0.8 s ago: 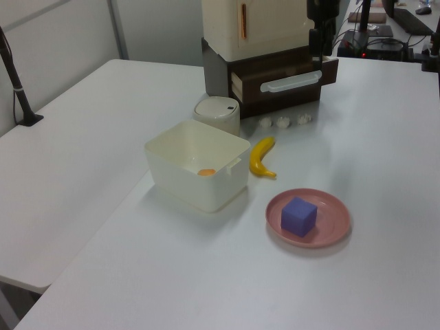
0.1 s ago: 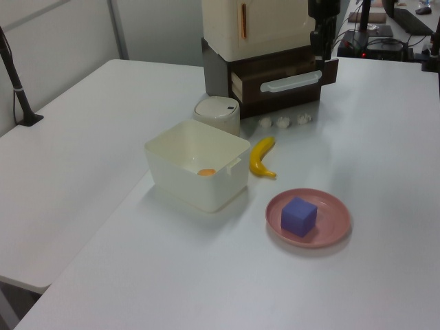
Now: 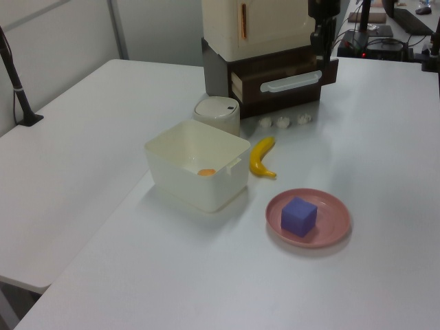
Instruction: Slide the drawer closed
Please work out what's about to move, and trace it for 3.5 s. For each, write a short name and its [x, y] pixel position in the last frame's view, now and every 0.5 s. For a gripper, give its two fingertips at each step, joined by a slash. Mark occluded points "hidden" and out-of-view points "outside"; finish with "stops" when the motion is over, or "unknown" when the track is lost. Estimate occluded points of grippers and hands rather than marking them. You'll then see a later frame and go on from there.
dark brown drawer with white handle: [278, 72] [278, 72] [278, 72] [272, 64] [267, 59] stops
gripper: [326, 61]/[321, 68] [321, 76]/[320, 76] [303, 97]/[303, 97] [287, 92]/[287, 92] [282, 81]/[282, 81] [284, 83]/[283, 84] [305, 71]/[297, 80] [320, 56]/[309, 69]

